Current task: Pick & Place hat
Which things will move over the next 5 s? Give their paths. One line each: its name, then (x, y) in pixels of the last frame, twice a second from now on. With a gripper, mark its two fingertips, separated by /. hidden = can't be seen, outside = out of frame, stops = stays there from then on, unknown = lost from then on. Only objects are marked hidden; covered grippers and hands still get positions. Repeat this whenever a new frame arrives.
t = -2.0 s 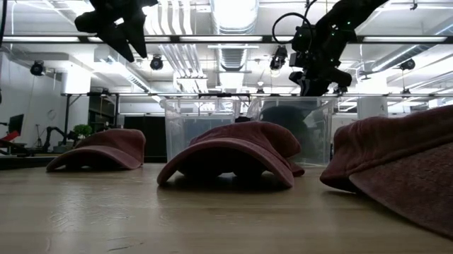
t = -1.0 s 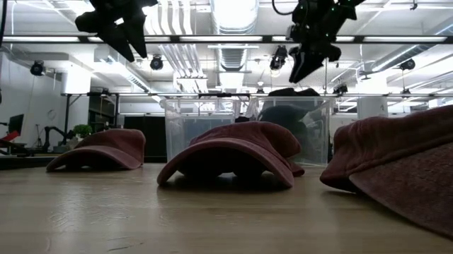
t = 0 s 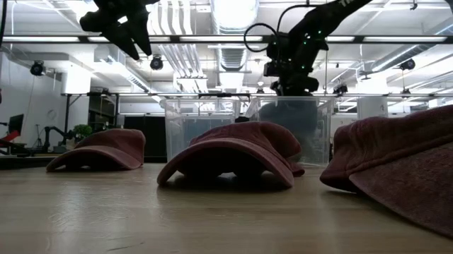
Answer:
robot's left gripper: (138, 56)/(149, 53) (139, 56)/(150, 52) (140, 55)/(151, 51) (142, 54)/(153, 50) (143, 54)/(154, 50) (143, 54)/(154, 50) (143, 54)/(154, 50) (144, 53)/(155, 49) (144, 53)/(155, 49) (145, 57)/(154, 56) (140, 77)/(150, 78)
robot's right gripper: (279, 115)/(277, 115) (281, 125)/(279, 125) (283, 95)/(281, 95) (314, 90)/(313, 90) (310, 101)/(309, 101) (305, 126)/(304, 126) (303, 109)/(302, 109) (316, 71)/(315, 71) (334, 29)/(334, 30) (348, 35)/(347, 38) (344, 38)/(343, 40)

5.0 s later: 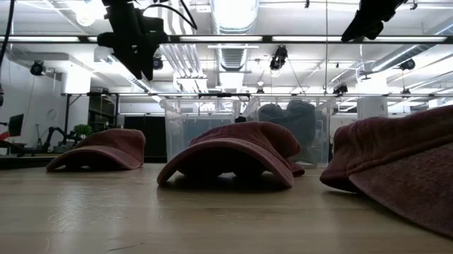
red baseball cap: (103, 150) (103, 150) (103, 150) (103, 150) (103, 151) (100, 155) (100, 155) (100, 155) (94, 138) (118, 99) (171, 54)
robot's left gripper: (140, 77)/(150, 78) (121, 81)/(131, 83) (94, 97)/(103, 101) (106, 118)/(111, 120) (102, 140)/(107, 143) (91, 159)/(97, 161) (93, 158)/(100, 160) (95, 158)/(101, 160) (96, 145)/(96, 145) (112, 77)/(112, 77) (169, 20)/(169, 20)

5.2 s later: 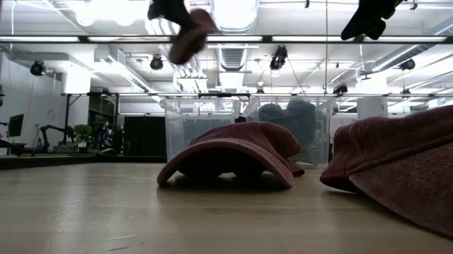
red baseball cap: (192, 37) (214, 79) (205, 99) (200, 116) (198, 129) (199, 131) (199, 133) (200, 142) stops
robot's left gripper: (192, 28)/(192, 28) (212, 72)/(212, 72) (200, 93)/(200, 93) (198, 107)/(198, 107) (199, 129)/(199, 129) (199, 128)/(199, 128) (196, 123)/(202, 123) (202, 100)/(208, 99) (206, 62)/(211, 59) (206, 10)/outside (196, 17)/outside

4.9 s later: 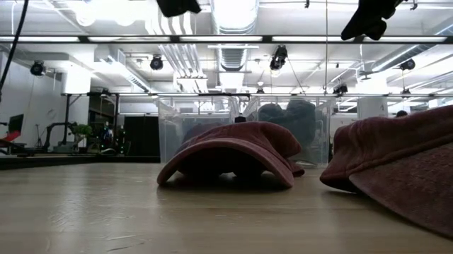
red baseball cap: (233, 154) (233, 154) (233, 154) (234, 155) (233, 157) (230, 162) (228, 154) (236, 63) (225, 16) (203, 24) (205, 57)
robot's left gripper: (196, 8)/outside (233, 72)/(233, 59) (253, 122)/(263, 115) (253, 106)/(266, 97) (246, 135)/(258, 131) (237, 168)/(251, 168) (244, 152)/(244, 152) (253, 27)/(253, 27) outside (203, 2)/(203, 2) (211, 45)/(211, 45)

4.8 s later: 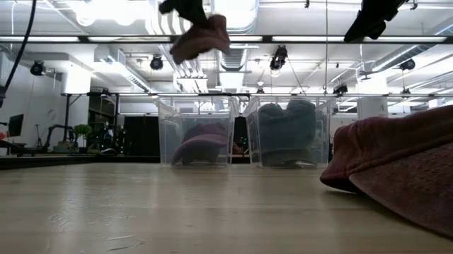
red baseball cap: (202, 40) (209, 83) (204, 95) (199, 117) (195, 132) stops
robot's left gripper: (206, 26)/(206, 26) (213, 71)/(213, 71) (209, 84)/(209, 84) (207, 106)/(207, 106) (204, 128)/(204, 128) (205, 124)/(207, 124) (209, 118)/(211, 118) (208, 108)/(215, 105) (179, 70)/(186, 66) (144, 76)/(153, 73) (155, 51)/(163, 47)
robot's right gripper: (346, 38)/(346, 40) (346, 38)/(346, 40) (347, 41)/(346, 43) (347, 41)/(346, 43) (347, 41)/(346, 43) (347, 41)/(346, 43) (347, 41)/(346, 43) (347, 41)/(346, 43) (347, 40)/(347, 42) outside/(364, 1) outside

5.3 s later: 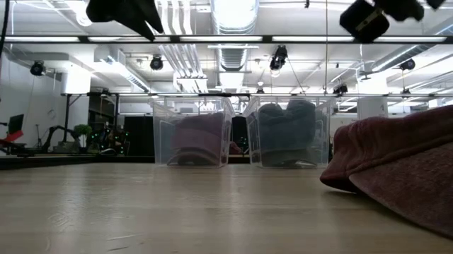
red baseball cap: (403, 167) (403, 167) (403, 167) (403, 167) (403, 167) (403, 167) (403, 170) (404, 175) (395, 128) (362, 32) (331, 19)
robot's left gripper: (154, 36)/(161, 30) (147, 28)/(154, 21) (137, 32)/(143, 26) (136, 35)/(142, 30) (136, 35)/(141, 30) (133, 36)/(139, 32) (133, 37)/(138, 32) (133, 37)/(138, 32) (133, 37)/(139, 32) (153, 21)/(157, 14) outside
robot's right gripper: (432, 6)/(421, 14) outside outside/(441, 29) (440, 22)/(427, 33) (439, 20)/(404, 51) outside outside outside outside outside outside

